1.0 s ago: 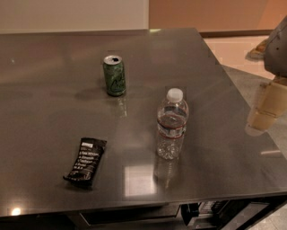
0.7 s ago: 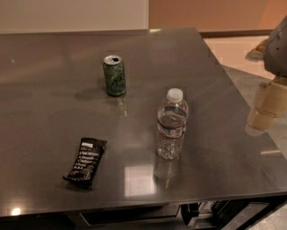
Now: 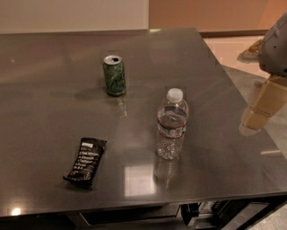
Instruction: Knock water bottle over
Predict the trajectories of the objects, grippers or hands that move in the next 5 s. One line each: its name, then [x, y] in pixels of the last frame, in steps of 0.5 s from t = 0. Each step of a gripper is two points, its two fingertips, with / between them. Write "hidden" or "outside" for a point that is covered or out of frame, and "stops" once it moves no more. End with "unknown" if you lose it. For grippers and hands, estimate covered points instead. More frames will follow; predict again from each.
clear plastic water bottle: [172, 126] [172, 126] [172, 126] [172, 126] [172, 125] [171, 126] [174, 119] [181, 108] [184, 109] [179, 116] [175, 119]
robot gripper: [245, 132]/[238, 58] [221, 137]/[213, 68] [200, 146]/[191, 78] [186, 154]/[178, 85] [170, 154]/[169, 92] [164, 133]/[170, 104] [166, 123]/[173, 97] [172, 112]/[176, 86] [175, 114]/[174, 88] [170, 123]/[167, 97] [167, 129]/[162, 104]

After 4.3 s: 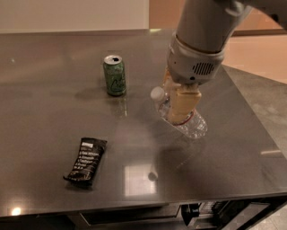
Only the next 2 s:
clear plastic water bottle: [180, 115] [176, 118] [172, 121] [169, 123] [165, 124]
robot gripper: [172, 121]/[168, 95] [168, 127]/[164, 101] [164, 133]/[159, 108] [165, 143]/[156, 110] [174, 161]/[157, 102]

